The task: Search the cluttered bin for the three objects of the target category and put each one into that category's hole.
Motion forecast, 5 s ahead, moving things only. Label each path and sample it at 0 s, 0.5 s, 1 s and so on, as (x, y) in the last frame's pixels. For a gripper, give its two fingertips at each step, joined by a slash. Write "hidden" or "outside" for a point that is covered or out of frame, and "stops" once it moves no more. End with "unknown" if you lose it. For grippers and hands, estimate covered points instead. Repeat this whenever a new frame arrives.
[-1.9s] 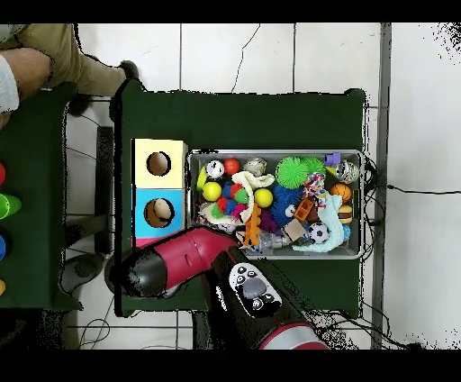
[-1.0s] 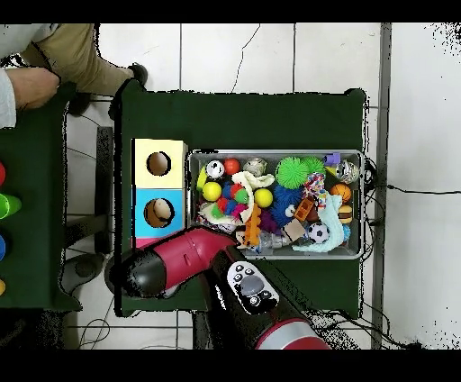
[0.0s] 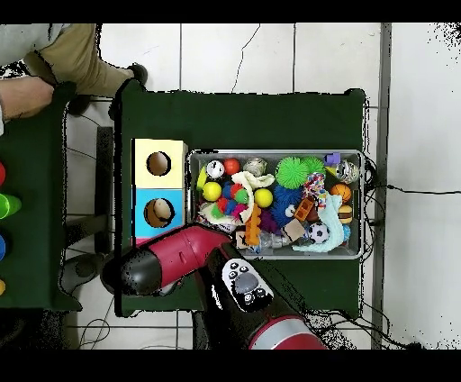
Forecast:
gripper: (157, 272)/(157, 272) (156, 270)/(156, 270) (156, 263)/(156, 263) (158, 262)/(158, 262) (166, 254)/(166, 254) (177, 254)/(177, 254) (200, 236)/(200, 236) (226, 225)/(226, 225) (227, 210)/(227, 210) (223, 196)/(223, 196) (230, 193)/(230, 193)

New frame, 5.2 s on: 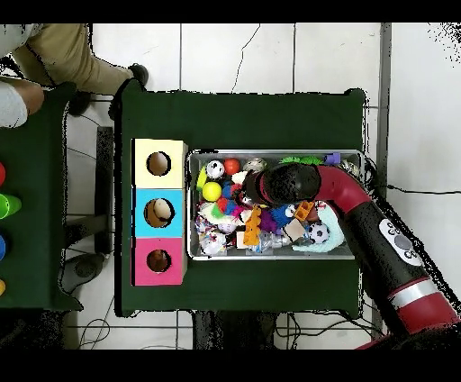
gripper: (235, 192)/(235, 192) (256, 190)/(256, 190) (274, 174)/(274, 174) (279, 168)/(280, 165) (278, 174)/(279, 161) (281, 175)/(283, 162) (288, 171)/(289, 158) (288, 172)/(289, 159) (289, 172)/(290, 159) (289, 172)/(290, 159) (294, 185)/(294, 171)

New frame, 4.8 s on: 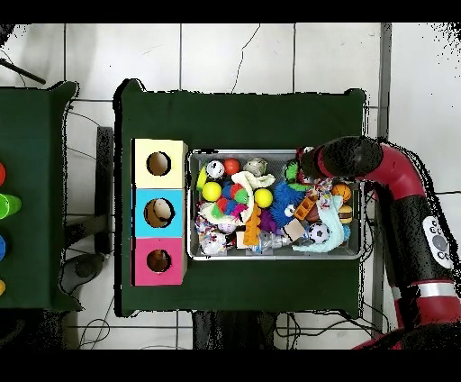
gripper: (289, 174)/(289, 161) (302, 191)/(301, 176) (318, 189)/(318, 174) (316, 190)/(316, 174) (308, 195)/(308, 180) (300, 200)/(300, 186) (300, 203)/(300, 189) (311, 207)/(311, 193) (323, 208)/(324, 195) (323, 212)/(324, 199) (324, 213)/(325, 200)

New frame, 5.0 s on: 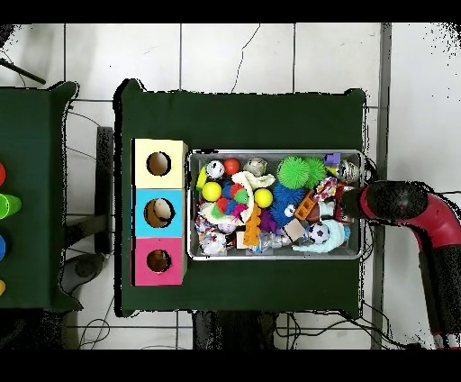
multicoloured patterned cloth: (326, 189) (329, 192) (329, 192) (317, 195) (279, 197) (234, 202) (213, 215) (215, 221) (214, 223) (205, 218) (200, 214)
light blue cloth: (328, 227) (328, 227) (329, 228) (324, 227) (302, 225) (266, 225) (246, 230) (243, 234) stops
gripper: (324, 213)/(325, 200) (327, 211)/(327, 200) (328, 205)/(328, 205) (325, 215)/(325, 214) (298, 214)/(298, 214) (252, 216)/(252, 215) (233, 231)/(232, 230) (234, 239)/(234, 238) (230, 240)/(230, 240) (220, 236)/(220, 235) (209, 231)/(209, 231)

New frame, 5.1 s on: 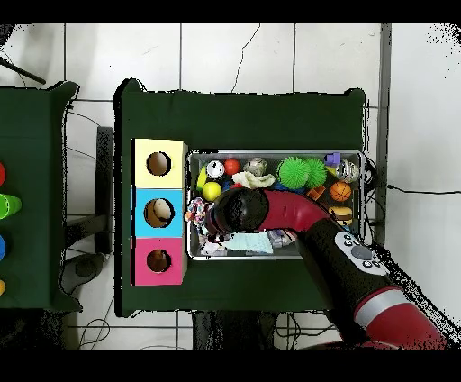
multicoloured patterned cloth: (199, 213) (198, 196) (197, 180) (197, 165) (197, 163) (197, 160) (204, 157) (203, 163) stops
light blue cloth: (241, 234) (239, 231) (233, 223) (225, 217) stops
silver can: (215, 169) (215, 169) (215, 166) hidden hidden hidden hidden (225, 165) stops
red ball: (231, 166) (231, 166) hidden hidden hidden hidden hidden hidden (241, 166) stops
gripper: (209, 229)/(209, 229) (208, 213)/(208, 212) (204, 196)/(204, 195) (200, 181)/(200, 180) (201, 183)/(200, 173) (199, 182)/(199, 168) (208, 179)/(209, 165) (235, 188)/(237, 173) (256, 211)/(259, 196) (246, 218)/(249, 203) (249, 226)/(253, 212)

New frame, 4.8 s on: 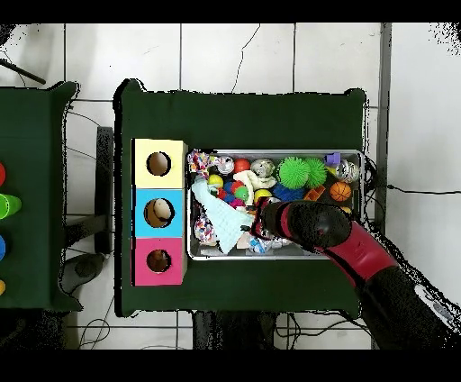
gripper: (245, 221)/(248, 206) (253, 230)/(257, 215) (257, 234)/(261, 220) (259, 241)/(263, 227) (262, 251)/(264, 237) (262, 260)/(260, 247) (269, 257)/(267, 244) (276, 252)/(274, 238) (283, 241)/(280, 227) (292, 225)/(289, 210) (300, 210)/(298, 196)

